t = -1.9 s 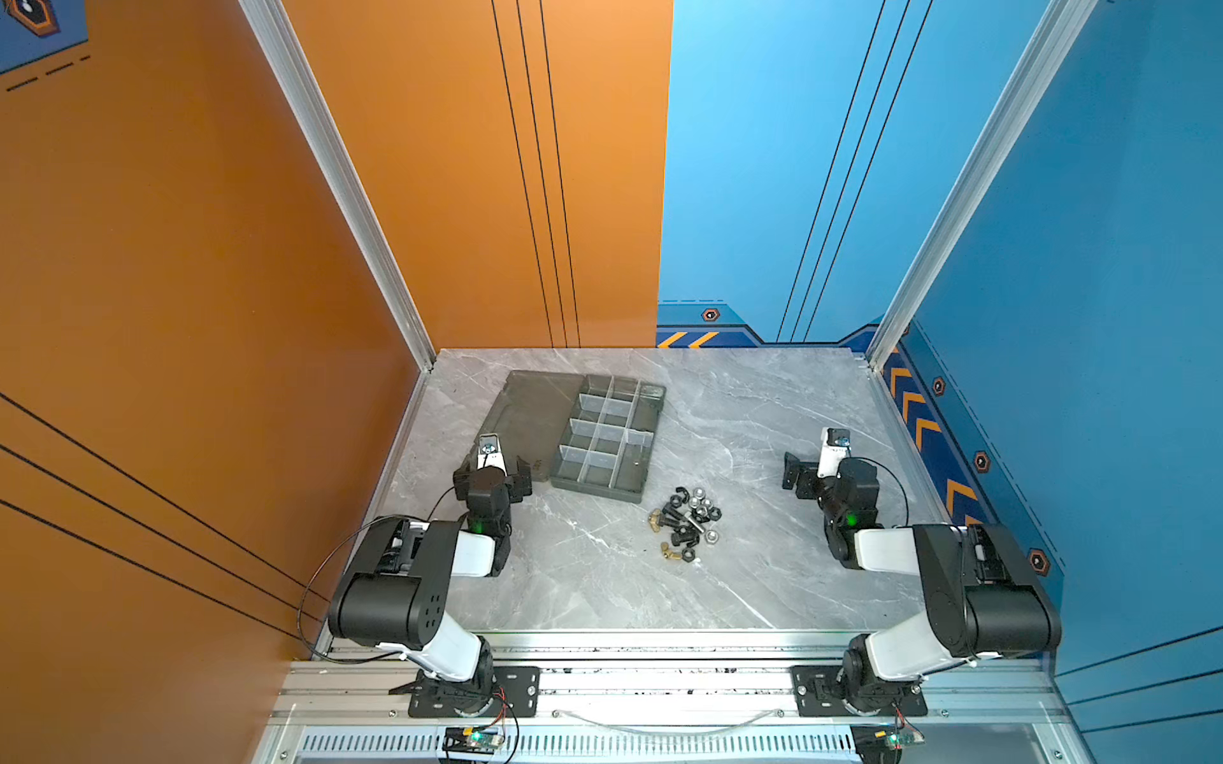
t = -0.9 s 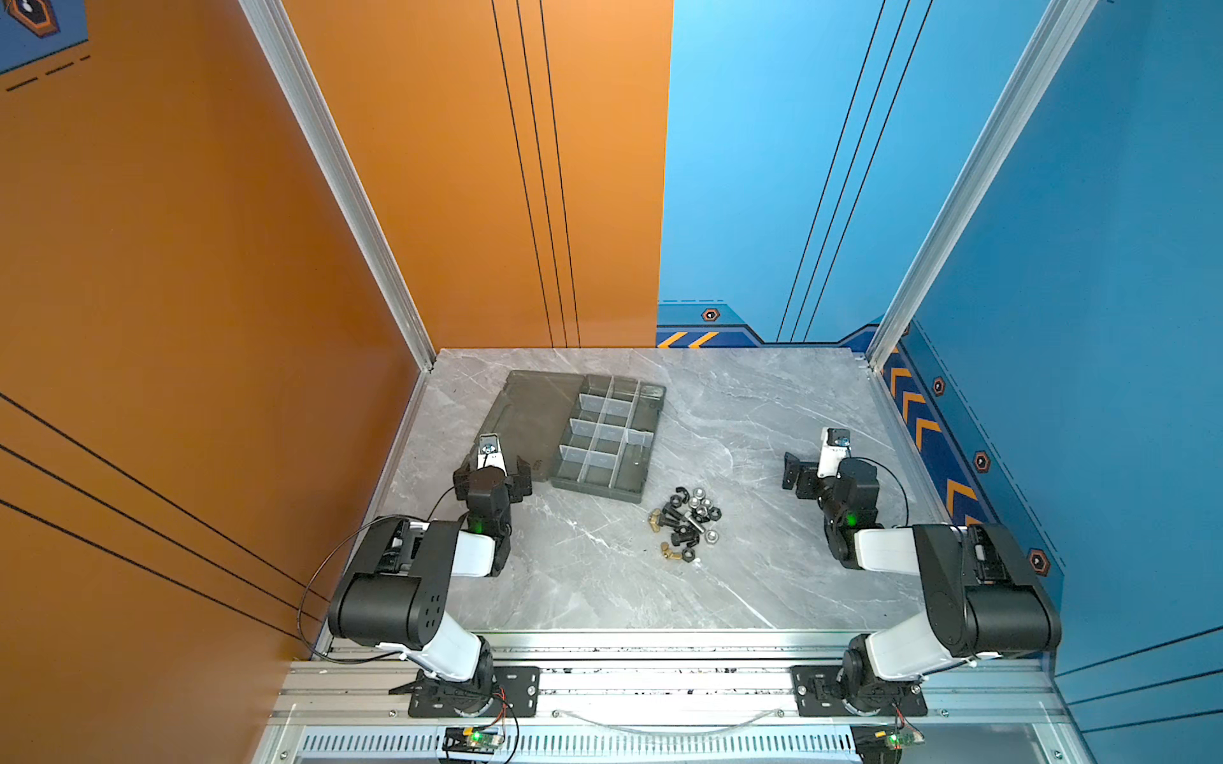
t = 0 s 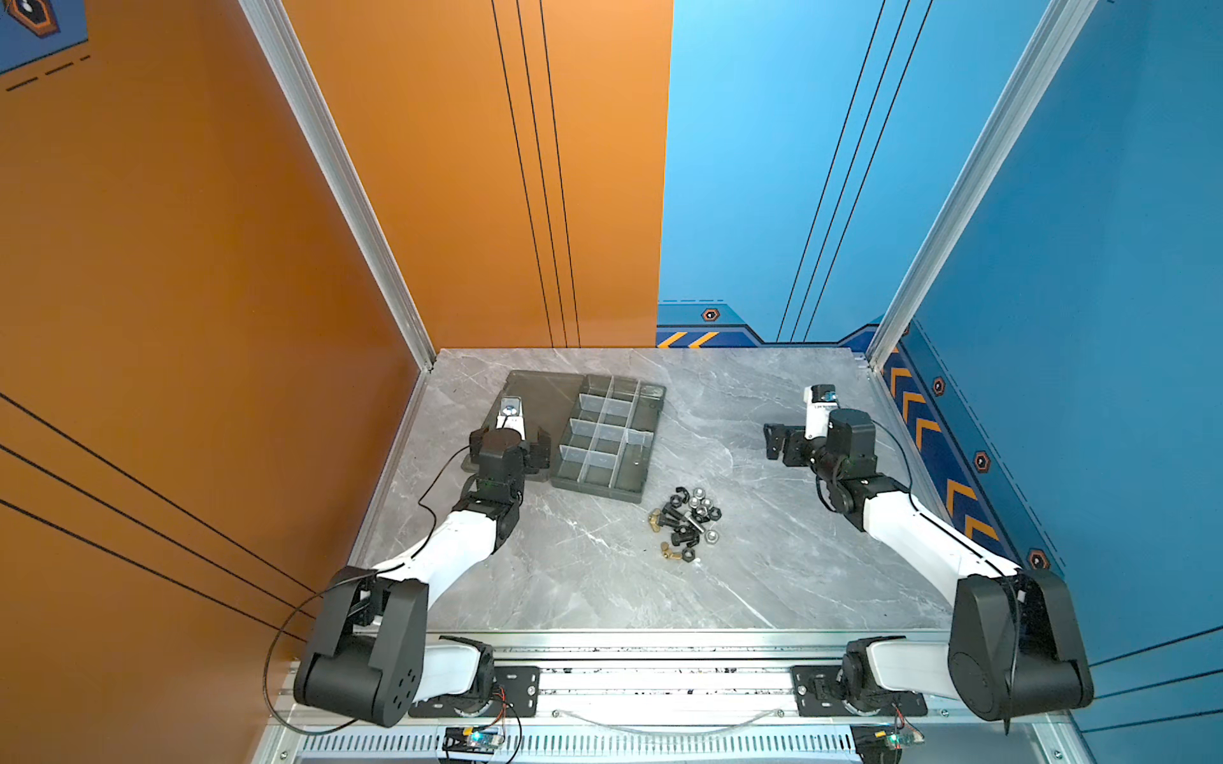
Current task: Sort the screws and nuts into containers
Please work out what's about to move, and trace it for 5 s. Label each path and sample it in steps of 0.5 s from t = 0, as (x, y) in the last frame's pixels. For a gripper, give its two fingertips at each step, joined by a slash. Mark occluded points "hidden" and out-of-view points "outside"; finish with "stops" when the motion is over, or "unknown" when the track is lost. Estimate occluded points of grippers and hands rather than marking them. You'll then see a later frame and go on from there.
robot's left gripper: (490, 429)/(539, 430) (531, 466)/(580, 470) (526, 496)/(573, 493) (527, 506)/(573, 502) (529, 509)/(575, 504) (530, 511)/(575, 506) (531, 512)/(576, 507) stops
robot's right gripper: (766, 428)/(810, 428) (678, 500)/(714, 492) (657, 550)/(684, 533) (656, 556)/(676, 541) (659, 555)/(673, 544) (662, 557)/(675, 547) (664, 558)/(675, 549) (664, 556)/(672, 549) (666, 552)/(669, 550) (639, 505)/(642, 502) (593, 451)/(596, 449)

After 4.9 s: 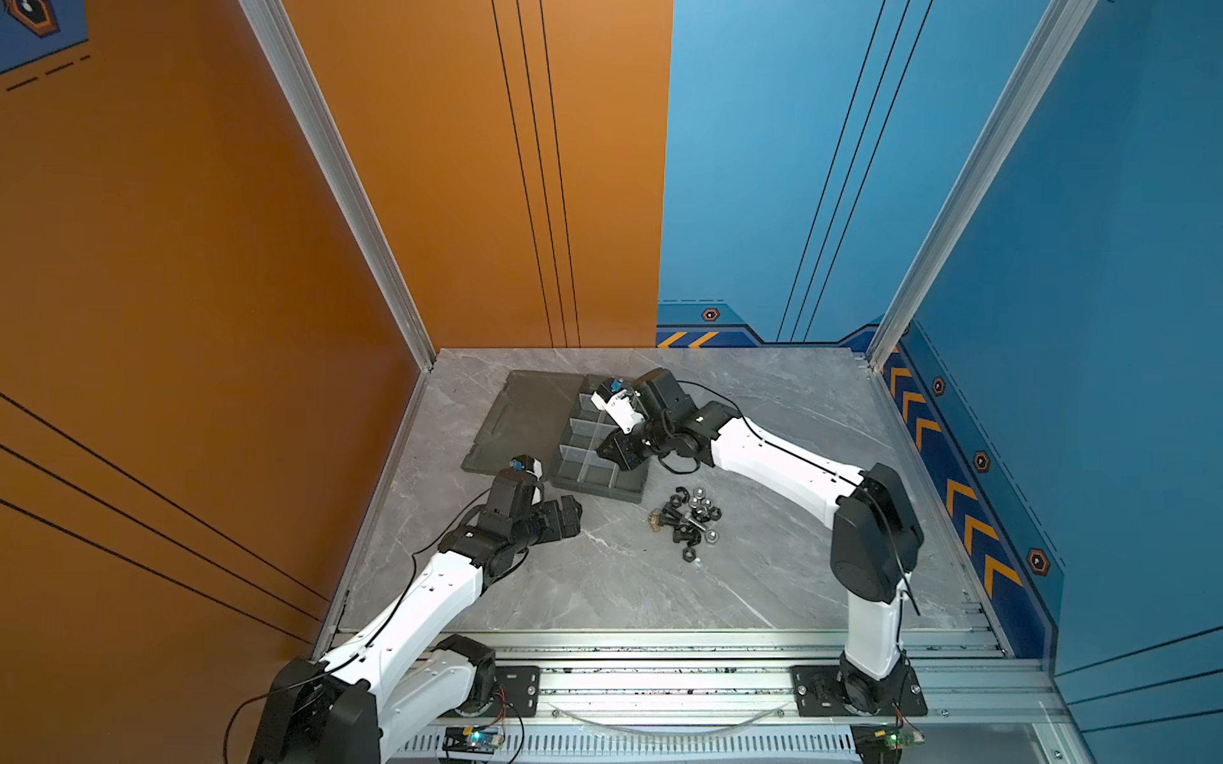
robot's right gripper: (601, 453)/(604, 451) (586, 458)/(589, 456) (589, 465)/(600, 459) (605, 460)/(619, 452) (641, 508)/(657, 501) (639, 520)/(656, 518) (637, 519)/(655, 519) (642, 518)/(660, 517) (644, 519)/(661, 520) (649, 519)/(656, 519) (655, 522)/(659, 521)

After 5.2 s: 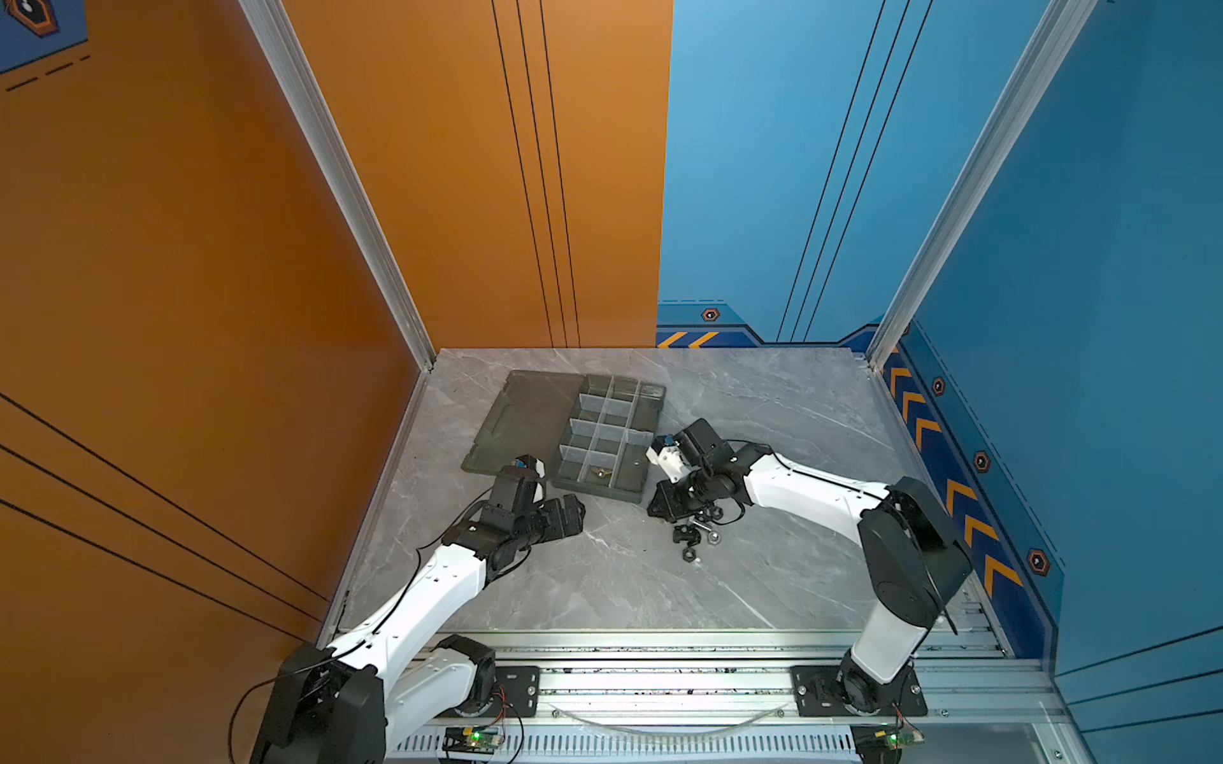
robot's left gripper: (541, 519)/(584, 510) (542, 519)/(585, 509) (545, 516)/(586, 506) (545, 516)/(587, 506) (550, 508)/(590, 498) (552, 506)/(592, 496) (563, 508)/(602, 499) (577, 506)/(616, 499) stops
robot's right gripper: (651, 513)/(654, 512) (604, 449)/(607, 448) (593, 472)/(596, 470) (593, 472)/(600, 469) (596, 475)/(609, 470) (640, 467)/(655, 462) (685, 501)/(702, 497) (692, 503)/(710, 500) (686, 494)/(700, 490) (681, 488)/(690, 485) (680, 494)/(687, 491)

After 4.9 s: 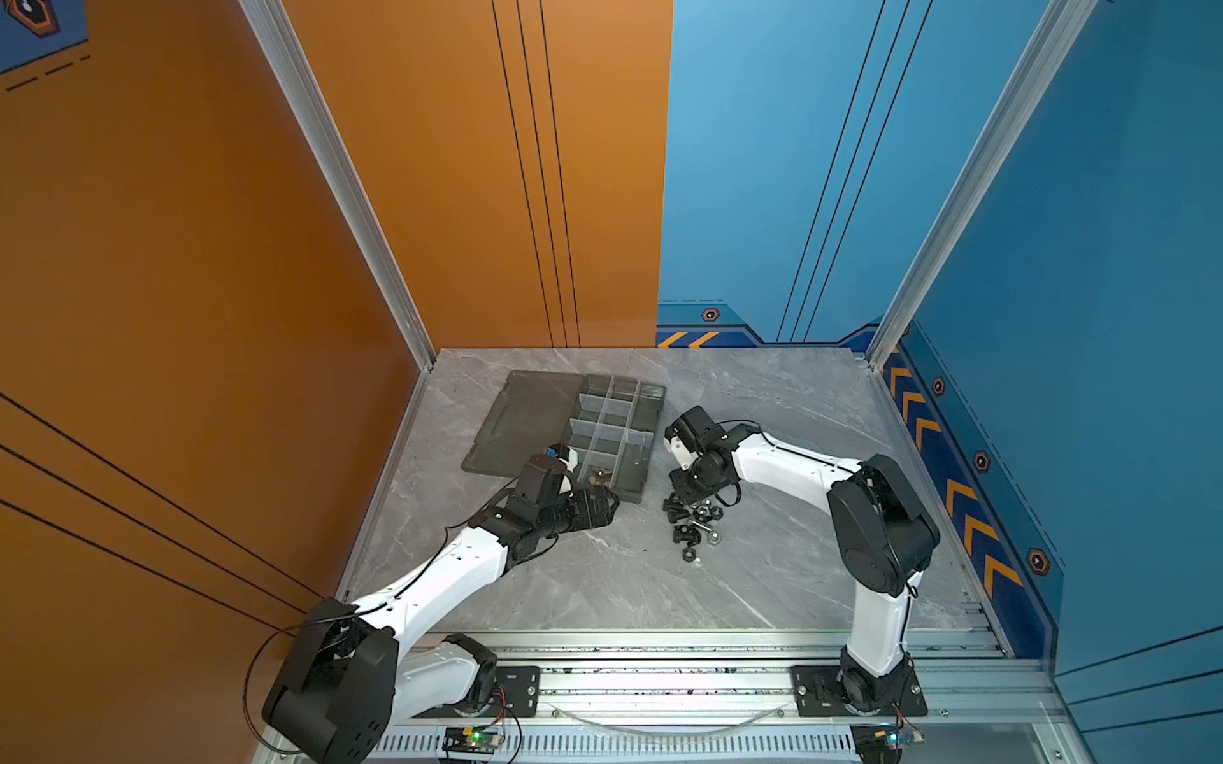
robot's right gripper: (680, 494)/(688, 491) (681, 494)/(687, 491) (682, 493)/(689, 490) (685, 494)/(692, 491) (685, 496)/(692, 493) (686, 494)/(689, 493) (685, 490)/(686, 489) (646, 432)/(648, 431) (610, 424)/(611, 423) (609, 436)/(617, 433) (617, 431)/(632, 426)

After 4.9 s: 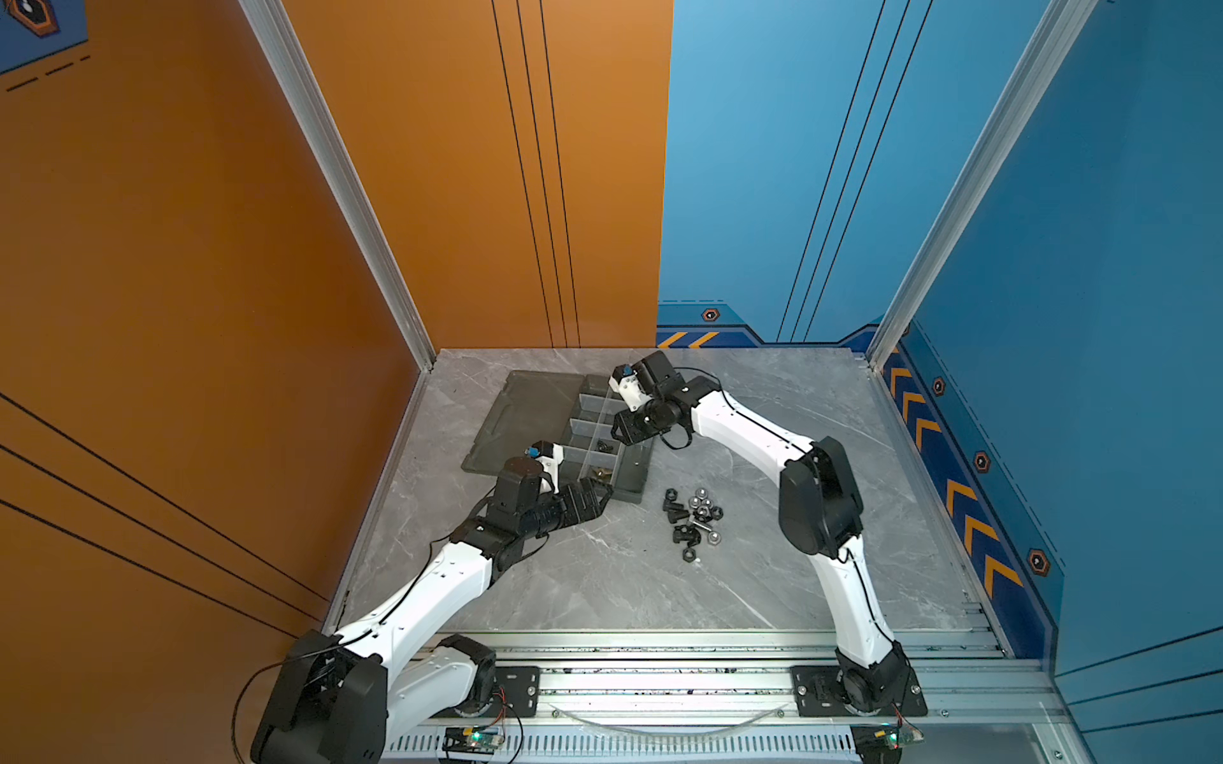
robot's right gripper: (613, 434)/(627, 429) (667, 472)/(684, 469) (691, 526)/(710, 526) (684, 536)/(703, 537) (688, 537)/(707, 538) (694, 537)/(712, 538) (700, 538)/(718, 538) (702, 544)/(719, 543) (701, 543)/(714, 541) stops

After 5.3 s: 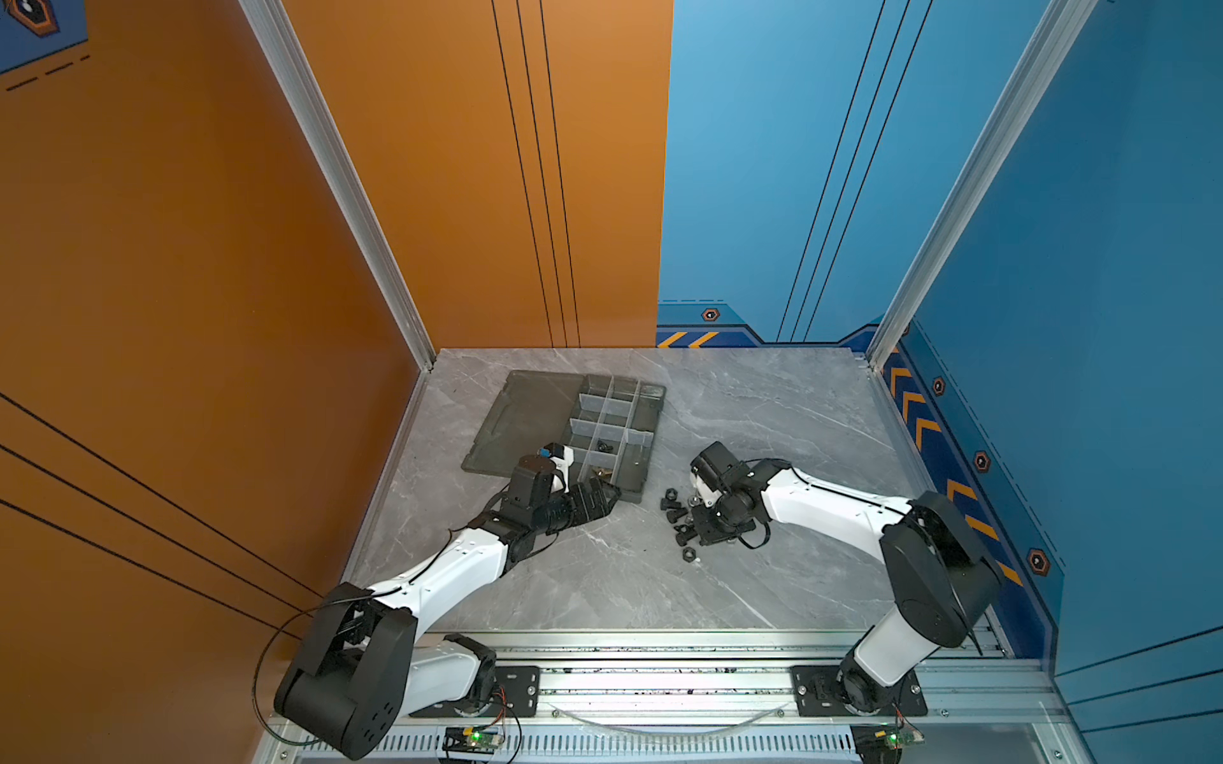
black bolt: hidden (667, 478) (615, 434) (611, 445) stops
robot's right gripper: (703, 536)/(708, 534) (667, 474)/(672, 473) (618, 426)/(621, 426) (610, 439)/(614, 438) (616, 441)/(631, 439) (681, 475)/(699, 473) (696, 508)/(714, 506) (694, 520)/(712, 518) (690, 526)/(707, 526) (682, 534)/(698, 533) (691, 519)/(707, 517)

